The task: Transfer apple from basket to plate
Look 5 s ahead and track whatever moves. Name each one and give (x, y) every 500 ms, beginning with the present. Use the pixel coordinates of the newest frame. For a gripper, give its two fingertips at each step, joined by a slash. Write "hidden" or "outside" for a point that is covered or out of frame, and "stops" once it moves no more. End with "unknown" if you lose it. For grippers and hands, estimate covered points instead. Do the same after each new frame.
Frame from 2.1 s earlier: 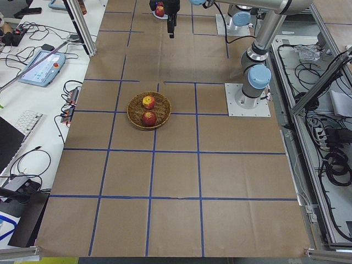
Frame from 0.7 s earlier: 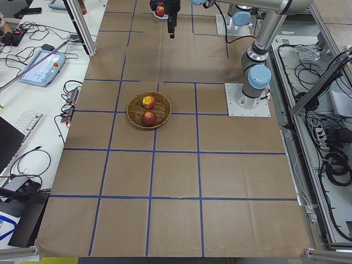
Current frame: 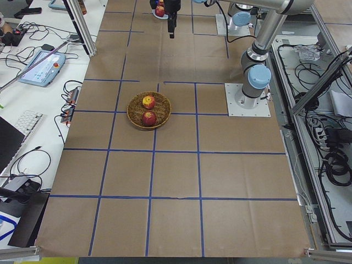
red-yellow apple: (149, 102) (149, 102) (149, 102) (149, 102) (149, 102) (149, 102) (149, 102) (149, 102) (149, 102) (149, 94) (149, 79)
right gripper: (172, 38)/(172, 34) (162, 45)/(163, 41) (155, 62)/(158, 57) (149, 80)/(153, 75) (143, 99)/(147, 93) (143, 103)/(148, 97) (144, 106)/(149, 99) (144, 107)/(150, 100) (144, 107)/(150, 100) (145, 99)/(150, 92) (146, 83)/(151, 77)

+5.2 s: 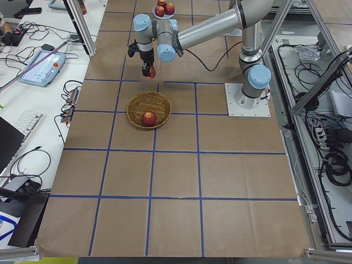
red-yellow apple: (150, 72) (157, 52) (158, 50) (159, 50) stops
right gripper: (146, 76)/(151, 70) (155, 56)/(158, 50) (157, 54)/(159, 48) (158, 53)/(160, 48) (159, 53)/(161, 47) (159, 48)/(161, 43) (159, 43)/(160, 38) (158, 38)/(159, 33) (160, 33)/(161, 28) (167, 31)/(167, 27) (170, 32)/(171, 27)

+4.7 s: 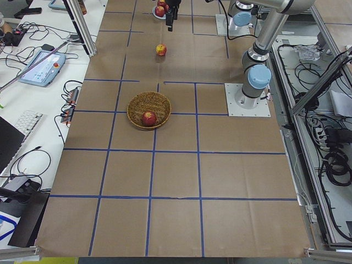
red-yellow apple: (161, 50) (161, 50) (161, 50) (161, 50) (161, 50) (161, 50) (161, 41) (159, 24) (159, 12) (160, 8) (161, 5)
left gripper: outside outside (159, 31)/(160, 26) (159, 37)/(161, 32) (160, 50)/(161, 44) (160, 56)/(162, 49) (159, 47)/(161, 41) (158, 30)/(160, 23) (158, 16)/(159, 10) (159, 12)/(161, 7) (160, 8)/(162, 4)

